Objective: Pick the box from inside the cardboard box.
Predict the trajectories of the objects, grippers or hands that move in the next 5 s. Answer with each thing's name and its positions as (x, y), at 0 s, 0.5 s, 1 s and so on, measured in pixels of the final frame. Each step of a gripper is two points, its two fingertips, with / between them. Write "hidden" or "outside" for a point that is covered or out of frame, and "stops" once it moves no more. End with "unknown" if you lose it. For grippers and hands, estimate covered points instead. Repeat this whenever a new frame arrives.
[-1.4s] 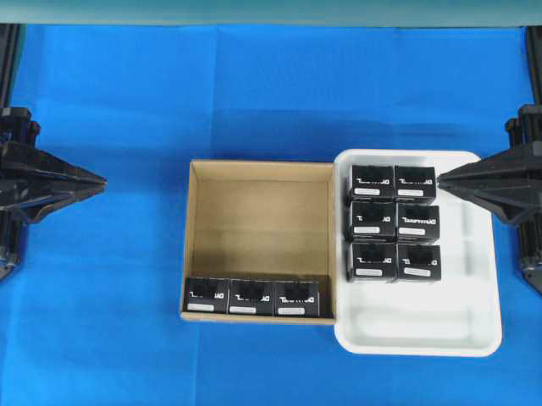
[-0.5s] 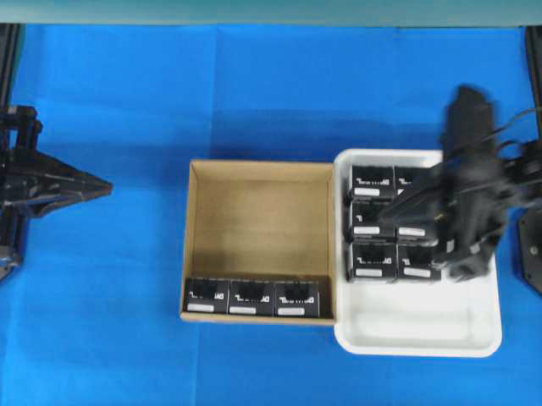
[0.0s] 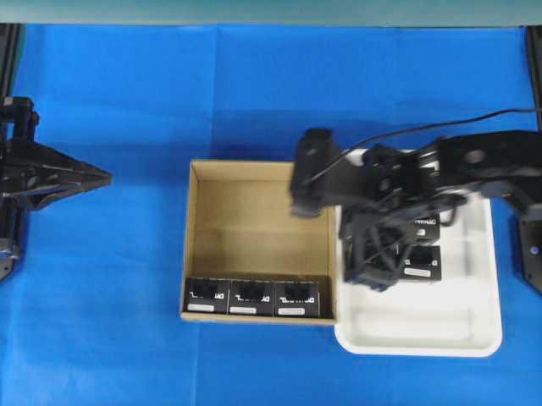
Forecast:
small black box with white label: (296, 299) (296, 299) (296, 299) (296, 297) (296, 294) (296, 291) (293, 270) (291, 263) (292, 263) (294, 262) (296, 260)
robot's right gripper: (339, 240)/(339, 239) (309, 273)/(311, 222) (295, 298)/(297, 240) (288, 312)/(288, 255) (288, 316)/(289, 260) (289, 293)/(291, 238) (286, 271)/(291, 218) (286, 271)/(290, 217) (301, 283)/(290, 225) (299, 291)/(287, 234) (297, 298)/(283, 245)

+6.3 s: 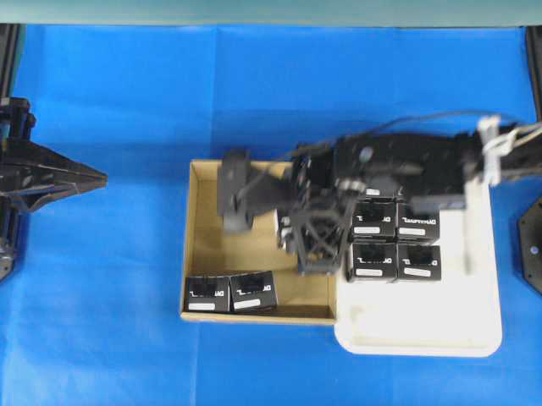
small black box with white label: (300, 226) (360, 245) (386, 277) (383, 306) (378, 306) stops
robot's right gripper: (293, 248)/(291, 212) (354, 260)/(355, 220) (382, 319)/(382, 280) (375, 332)/(375, 295) (368, 332)/(368, 297) (365, 329)/(366, 294) (362, 335)/(363, 287) (356, 334)/(358, 282) (359, 312)/(362, 256) (377, 302)/(379, 246) unknown

